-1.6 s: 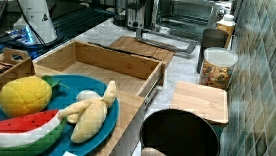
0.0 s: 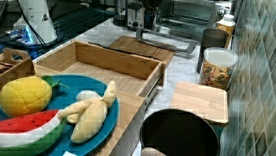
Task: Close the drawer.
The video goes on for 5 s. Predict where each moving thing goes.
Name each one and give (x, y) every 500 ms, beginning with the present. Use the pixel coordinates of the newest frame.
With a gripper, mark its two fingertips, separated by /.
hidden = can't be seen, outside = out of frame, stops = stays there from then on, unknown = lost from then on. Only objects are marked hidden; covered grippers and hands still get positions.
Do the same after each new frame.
wooden drawer with black handle: (103, 72) (103, 72) (103, 72) (101, 73) (95, 79) (80, 92) (66, 105) (59, 110) stops
black robot gripper: (150, 16)/(152, 16) (143, 31)/(146, 32) (136, 47)/(139, 47) (130, 51)/(133, 52) (121, 59)/(125, 59) (108, 69)/(112, 70) (95, 80)/(98, 81) (92, 82)/(96, 83) stops

